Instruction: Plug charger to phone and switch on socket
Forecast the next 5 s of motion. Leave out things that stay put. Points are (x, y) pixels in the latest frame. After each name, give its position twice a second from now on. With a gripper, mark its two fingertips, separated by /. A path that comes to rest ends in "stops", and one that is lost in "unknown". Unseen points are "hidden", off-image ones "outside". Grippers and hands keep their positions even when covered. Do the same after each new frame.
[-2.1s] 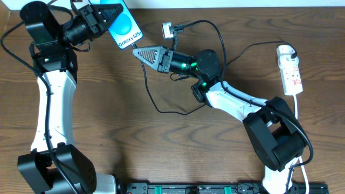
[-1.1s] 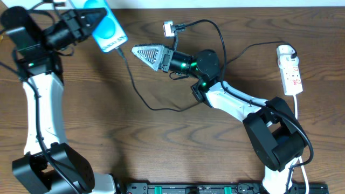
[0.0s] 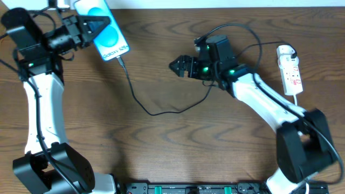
blue-screen Galaxy smartphone: (102, 28) (125, 38) (147, 50) (170, 62) (179, 76) (185, 76) (185, 76) (190, 83) (196, 86) (196, 89) (196, 90)
black charging cable: (199, 96) (209, 99) (219, 102) (228, 105) (234, 109) (238, 109) (240, 109) (243, 111) (246, 112) stops
robot's left gripper: (110, 20)/(110, 19) (142, 31)/(142, 31) (159, 40)/(159, 40) (174, 58)/(174, 58) (185, 75)/(185, 75) (191, 75)/(191, 74) (188, 73)/(189, 73) (194, 82)/(194, 82) (200, 84)/(200, 84) (199, 88)/(200, 87) (198, 89)/(201, 87)
robot's right gripper: (171, 65)/(189, 69) (205, 60)/(230, 68) (219, 57)/(246, 66) (220, 57)/(247, 66) stops

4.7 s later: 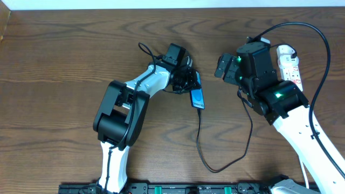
robot's left gripper: (199, 88)/(200, 87) (197, 89)/(201, 87) (197, 90)/(202, 88) (190, 94)/(201, 89) (182, 95)/(195, 90) (149, 82)/(165, 79) (113, 75)/(143, 68) (110, 75)/(141, 69) (111, 76)/(142, 69) stops
robot's right gripper: (220, 59)/(248, 68) (220, 60)/(248, 68) (220, 60)/(248, 68) (220, 60)/(248, 68) (220, 59)/(248, 68) (220, 59)/(248, 68) (220, 60)/(248, 69) (219, 61)/(248, 68) (245, 57)/(270, 65) (287, 33)/(315, 42) (292, 45)/(314, 56)

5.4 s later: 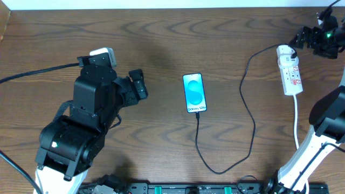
robot's left gripper: (110, 78)/(141, 71) (110, 78)/(141, 71) (110, 78)/(141, 71) (110, 78)/(141, 71) (110, 78)/(141, 71) (110, 78)/(141, 71) (110, 78)/(141, 71) (110, 78)/(141, 71) (110, 78)/(141, 71) (110, 80)/(141, 73) (97, 94)/(126, 85)
robot's right gripper: (291, 44)/(314, 51) (282, 56)/(303, 62) (278, 59)/(297, 65) (278, 62)/(296, 68) (273, 62)/(289, 70) (273, 62)/(291, 71) (296, 43)/(322, 53) (302, 41)/(330, 54) stops

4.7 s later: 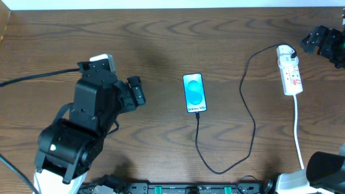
robot's left gripper: (108, 86)/(138, 79) (94, 92)/(121, 83) (91, 91)/(113, 87) (83, 108)/(104, 100) (89, 115)/(110, 105) (91, 114)/(115, 106) (95, 111)/(121, 108) stops
robot's right gripper: (302, 41)/(330, 54) (302, 41)/(330, 54) (302, 41)/(330, 54) (302, 41)/(330, 54) (302, 41)/(330, 54) (302, 41)/(330, 54) (302, 41)/(330, 54) (302, 41)/(330, 54) (302, 41)/(330, 54) (303, 42)/(331, 55) (292, 42)/(321, 52)

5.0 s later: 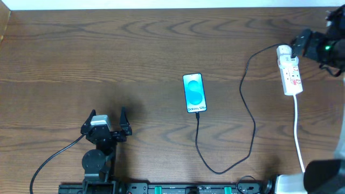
robot's right gripper: (292, 42)/(321, 52) (271, 62)/(299, 66) (260, 92)/(288, 93) (259, 106)/(287, 109) (266, 106)/(297, 109) stops

